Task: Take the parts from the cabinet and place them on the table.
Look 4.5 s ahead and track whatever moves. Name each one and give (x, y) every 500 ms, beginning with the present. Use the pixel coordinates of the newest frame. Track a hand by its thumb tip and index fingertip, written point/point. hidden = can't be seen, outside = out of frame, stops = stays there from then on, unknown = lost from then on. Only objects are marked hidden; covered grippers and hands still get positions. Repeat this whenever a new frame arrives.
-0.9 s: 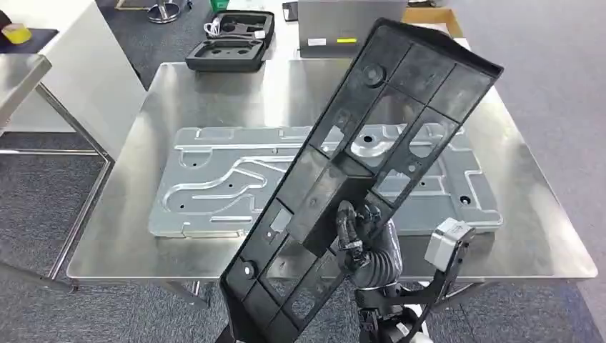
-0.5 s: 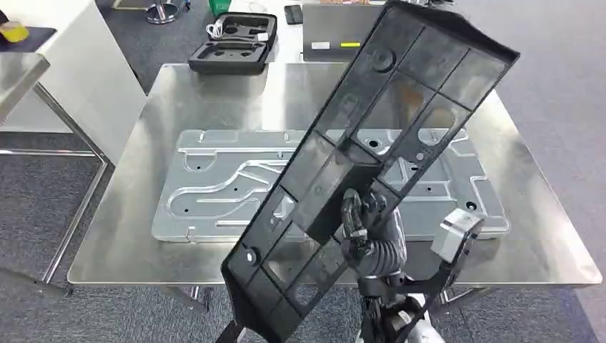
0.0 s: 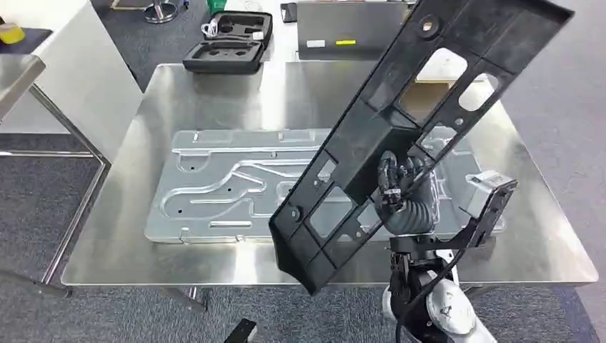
black plastic license plate bracket: (404, 140) (478, 106) (566, 67) (483, 81) (384, 159) (347, 192) (333, 203) (325, 199) (334, 190) (324, 171)
right robot hand: (388, 155)/(409, 162) (452, 130)/(467, 136) (565, 106)/(572, 94) (472, 121)/(463, 100) (364, 191)/(351, 174) (343, 220)/(321, 189) (346, 236)/(317, 182) (334, 238)/(318, 170) (315, 241)/(335, 137) (365, 262)/(460, 121)

